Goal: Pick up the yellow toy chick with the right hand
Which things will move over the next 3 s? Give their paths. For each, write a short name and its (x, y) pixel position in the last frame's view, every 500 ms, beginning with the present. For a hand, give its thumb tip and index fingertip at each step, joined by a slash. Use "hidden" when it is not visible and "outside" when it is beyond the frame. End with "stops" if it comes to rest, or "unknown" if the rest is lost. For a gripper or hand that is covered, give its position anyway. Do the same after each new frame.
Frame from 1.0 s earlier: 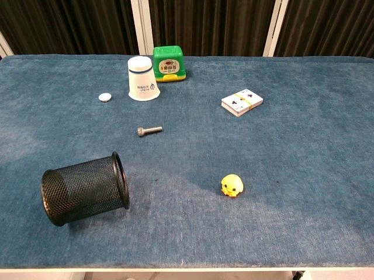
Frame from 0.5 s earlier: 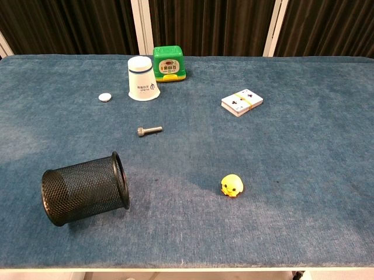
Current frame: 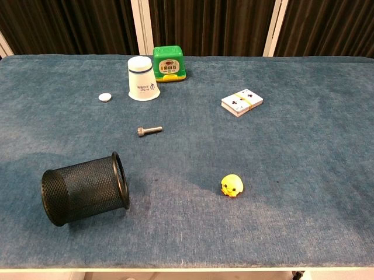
yellow toy chick: (232, 185) (232, 185) (232, 185) (232, 185) (232, 185) (239, 151) (267, 72)
right robot hand: outside (322, 177)/(288, 135) (266, 182)/(241, 152) (248, 191)/(223, 162) (238, 198)/(221, 177) (243, 162)/(230, 142) (267, 83)/(258, 61)

